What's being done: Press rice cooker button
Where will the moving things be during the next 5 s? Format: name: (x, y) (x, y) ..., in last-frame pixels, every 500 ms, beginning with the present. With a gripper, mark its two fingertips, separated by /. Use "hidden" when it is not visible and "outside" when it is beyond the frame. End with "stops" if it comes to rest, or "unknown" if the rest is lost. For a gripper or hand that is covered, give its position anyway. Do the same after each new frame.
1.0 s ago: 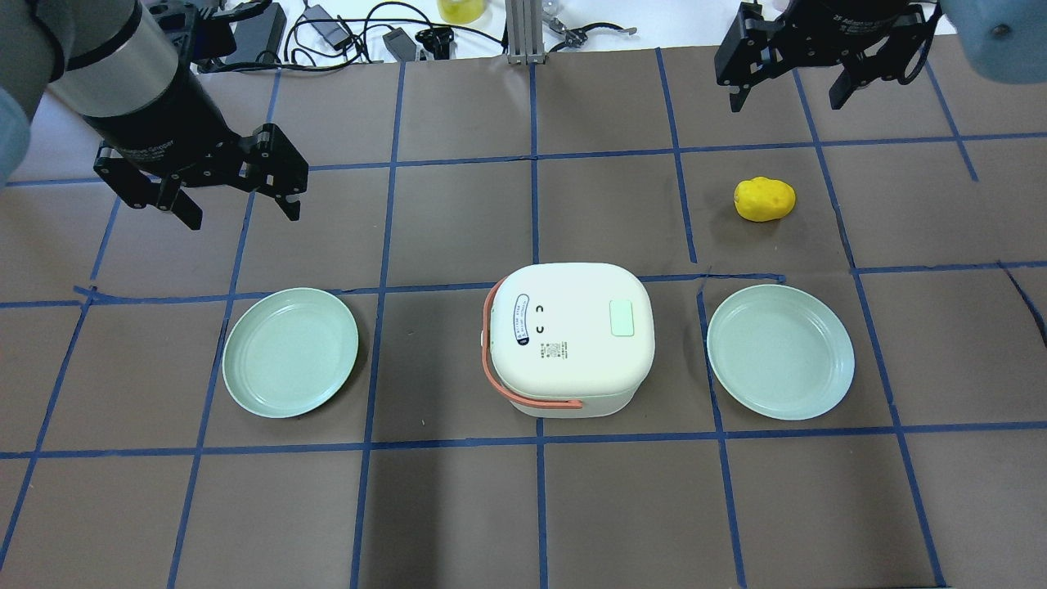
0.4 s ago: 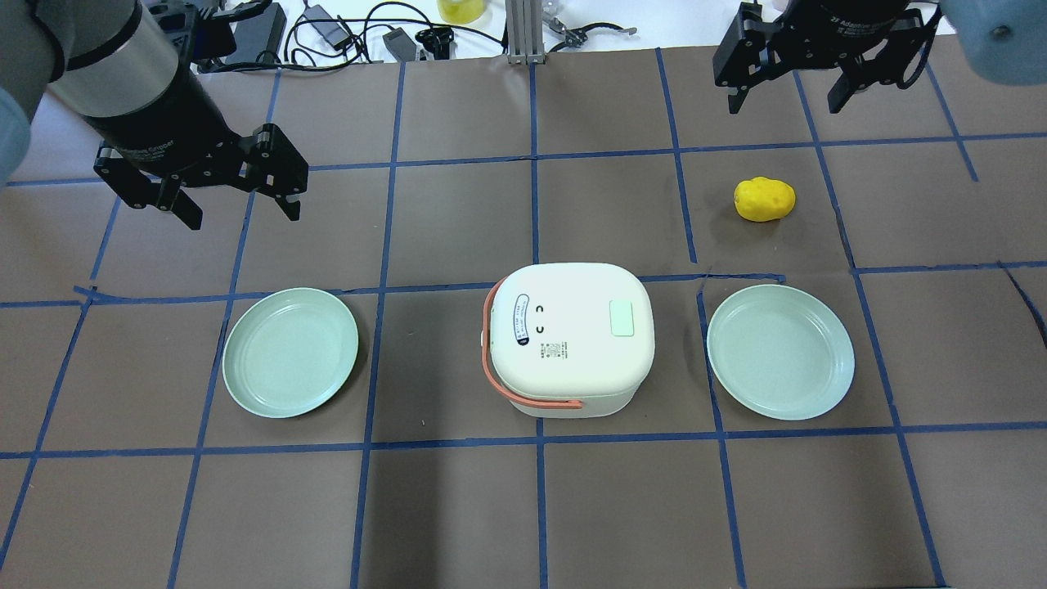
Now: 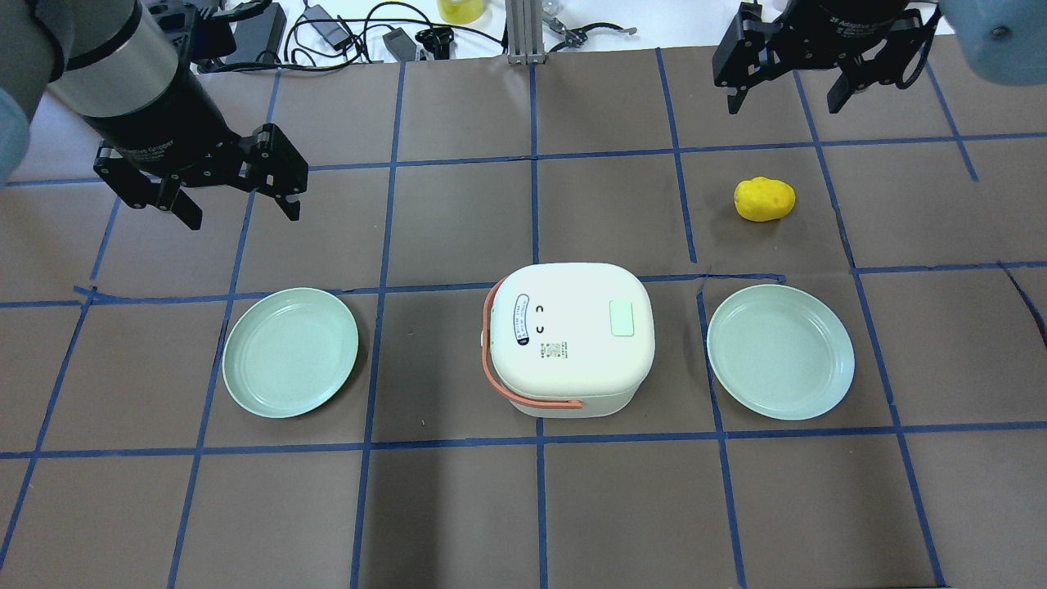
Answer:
robot's right gripper: (736, 105)/(829, 104) (736, 106)/(829, 106) (734, 110)/(826, 110) (712, 150)/(773, 151) (669, 235)/(669, 235) (638, 300)/(638, 300) (631, 310)/(631, 310) (627, 311)/(627, 311) (624, 319)/(624, 319) (623, 316)/(623, 316) (610, 263)/(658, 260)

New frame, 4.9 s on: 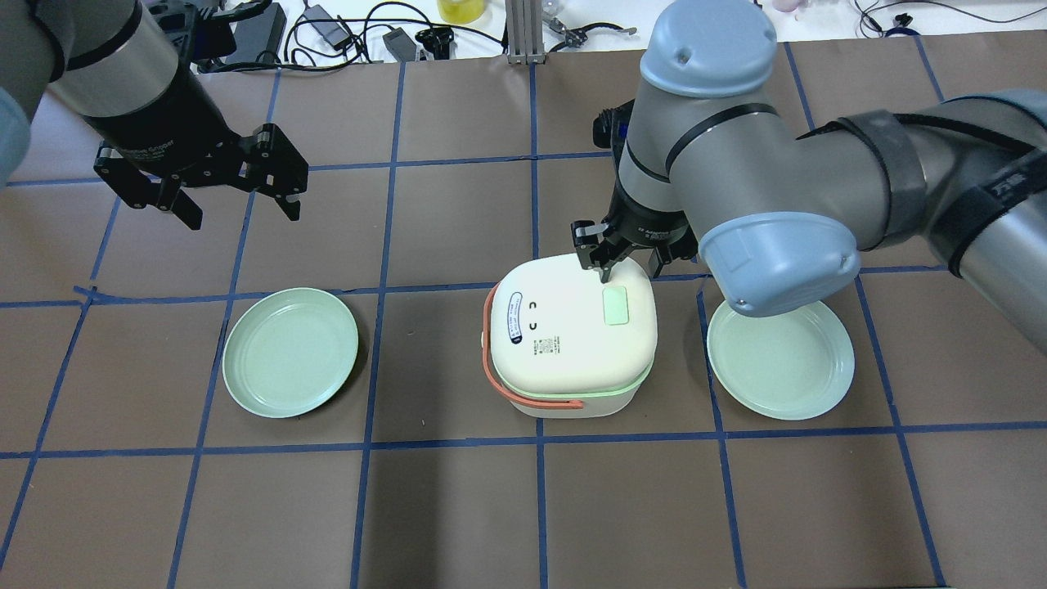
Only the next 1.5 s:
white rice cooker lid: (573, 324) (506, 297) (496, 294) (496, 294)
robot's right gripper: (608, 273)/(652, 270) (665, 174)/(749, 176) (721, 117)/(809, 124) (729, 110)/(819, 116)

